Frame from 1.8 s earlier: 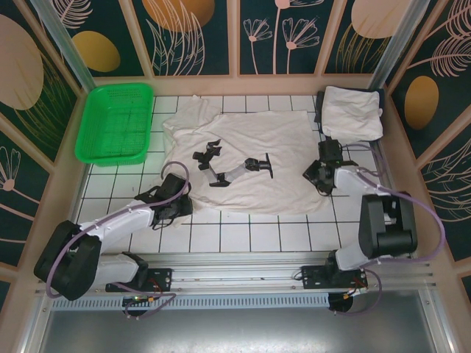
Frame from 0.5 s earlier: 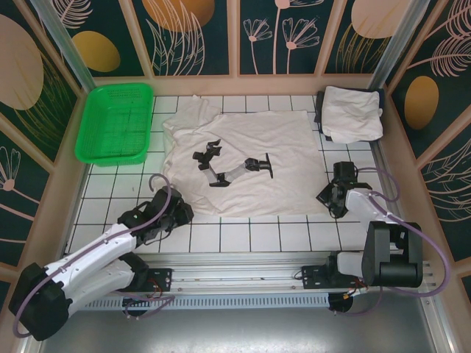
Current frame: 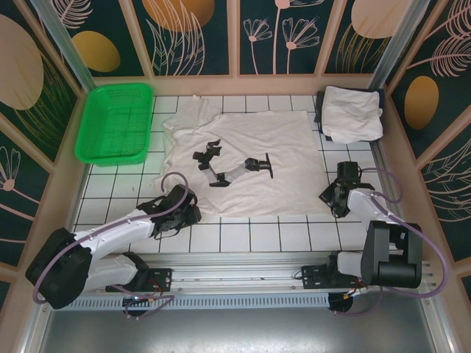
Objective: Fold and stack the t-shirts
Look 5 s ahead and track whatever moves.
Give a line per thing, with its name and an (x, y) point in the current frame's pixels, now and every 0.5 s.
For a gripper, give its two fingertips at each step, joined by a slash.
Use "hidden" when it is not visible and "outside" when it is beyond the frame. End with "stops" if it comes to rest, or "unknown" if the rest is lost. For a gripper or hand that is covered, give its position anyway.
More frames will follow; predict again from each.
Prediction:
white t-shirt with robot print: (240, 163) (240, 163) (240, 162) (240, 161) (240, 160) (242, 157) (245, 162) (246, 163) (245, 159) (243, 155) (242, 152)
robot's left gripper: (187, 217)/(196, 214) (186, 215)/(194, 212) (187, 211)/(188, 210) (186, 204)/(186, 204) (186, 204)/(186, 204) (185, 208)/(186, 208) (189, 219)/(195, 217) (185, 223)/(194, 220) (187, 213)/(187, 213) (175, 168)/(175, 168) (179, 151)/(179, 151)
robot's right gripper: (326, 198)/(335, 207) (327, 197)/(336, 206) (326, 197)/(336, 206) (328, 197)/(336, 207) (327, 208)/(330, 211) (340, 190)/(340, 190) (348, 190)/(348, 190) (346, 189)/(347, 189) (346, 189)/(346, 189) (341, 173)/(341, 173) (330, 165)/(330, 165)

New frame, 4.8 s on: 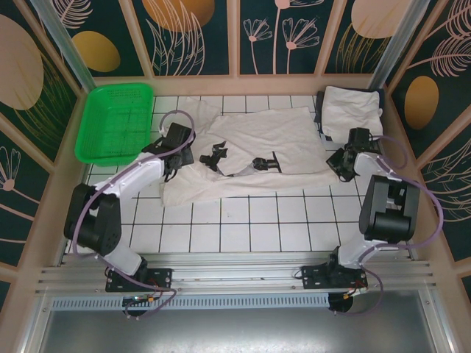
robot's left gripper: (179, 155)/(179, 155) (175, 150)/(175, 150) (173, 154)/(173, 154) (170, 157)/(170, 157) (165, 157)/(165, 157) (166, 159)/(166, 159) (164, 165)/(164, 165) (166, 190)/(166, 189) (166, 169)/(166, 169) (164, 164)/(169, 163) (171, 172)/(185, 168)
robot's right gripper: (334, 167)/(334, 167) (332, 164)/(333, 164) (336, 163)/(336, 163) (331, 158)/(331, 158) (332, 154)/(332, 154) (326, 152)/(326, 152) (337, 164)/(337, 164) (339, 172)/(339, 172) (335, 158)/(335, 158) (330, 152)/(333, 155) (313, 154)/(320, 159)

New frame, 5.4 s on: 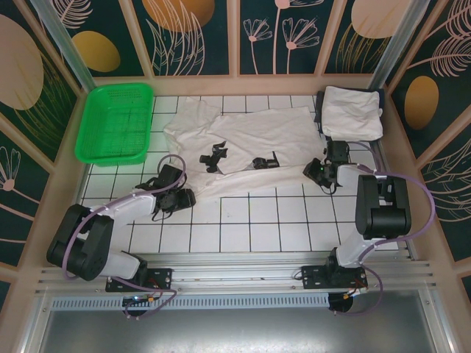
robot's left gripper: (177, 203)/(190, 200) (166, 201)/(178, 197) (158, 201)/(170, 196) (165, 187)/(179, 183) (175, 181)/(187, 177) (188, 175)/(191, 174) (202, 164)/(203, 164) (207, 159)/(207, 159) (198, 159)/(209, 158) (165, 188)/(180, 183) (147, 194)/(159, 189)
robot's right gripper: (307, 172)/(311, 175) (308, 182)/(309, 183) (310, 190)/(312, 192) (308, 176)/(310, 178) (308, 169)/(311, 172) (312, 174)/(316, 177) (312, 175)/(316, 178) (310, 176)/(314, 179) (307, 179)/(311, 182) (301, 193)/(305, 196) (314, 189)/(318, 193)

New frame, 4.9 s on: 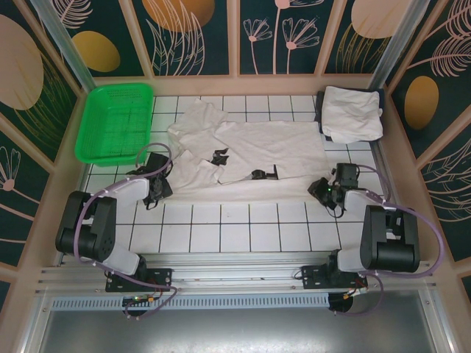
white t-shirt with robot print: (242, 159) (246, 159) (246, 158) (243, 158) (239, 162) (238, 162) (237, 164) (235, 171) (235, 176) (237, 177) (241, 178)
robot's left gripper: (150, 196)/(162, 191) (153, 203)/(164, 197) (161, 202)/(161, 202) (153, 194)/(153, 194) (148, 193)/(158, 186) (168, 191)/(177, 185) (162, 190)/(174, 183) (158, 209)/(168, 202) (157, 174)/(174, 166) (153, 167)/(159, 166) (148, 164)/(149, 163)
robot's right gripper: (311, 190)/(315, 194) (315, 187)/(319, 191) (315, 187)/(319, 191) (316, 188)/(320, 192) (304, 175)/(309, 179) (306, 185)/(310, 190) (293, 188)/(298, 192) (298, 201)/(303, 205) (295, 182)/(300, 186) (291, 198)/(296, 202) (299, 198)/(304, 202)

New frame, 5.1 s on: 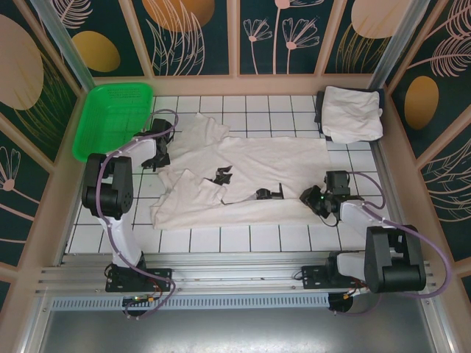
robot's left gripper: (148, 164)/(154, 163) (155, 172)/(168, 168) (158, 173)/(158, 173) (147, 171)/(159, 167) (168, 197)/(176, 193) (148, 208)/(160, 200) (141, 193)/(155, 185) (160, 155)/(176, 147) (175, 123)/(190, 119) (183, 122)/(193, 120) (187, 119)/(188, 119)
robot's right gripper: (303, 198)/(308, 203) (304, 198)/(309, 202) (308, 197)/(313, 202) (309, 197)/(314, 202) (308, 196)/(313, 200) (308, 196)/(313, 200) (310, 193)/(315, 198) (311, 152)/(317, 157) (313, 135)/(320, 138) stops

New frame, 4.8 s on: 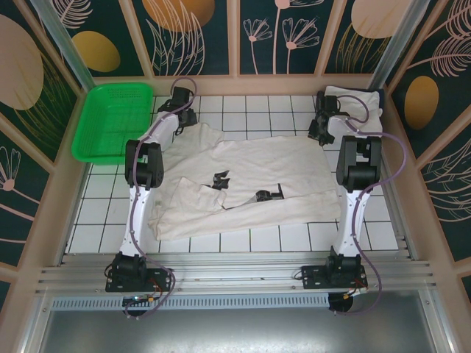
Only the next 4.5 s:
robot's left gripper: (184, 121)/(190, 120) (189, 118)/(189, 118) (175, 105)/(175, 105) (177, 117)/(177, 117) (177, 118)/(177, 118) (179, 118)/(179, 118) (179, 120)/(179, 120) (180, 121)/(180, 121) stops
robot's right gripper: (314, 136)/(320, 138) (316, 136)/(316, 136) (318, 141)/(318, 141) (316, 138)/(318, 138) (316, 132)/(327, 135) (317, 126)/(329, 129) (311, 126)/(324, 130) (328, 121)/(339, 125) (330, 115)/(343, 119) (331, 112)/(346, 117)

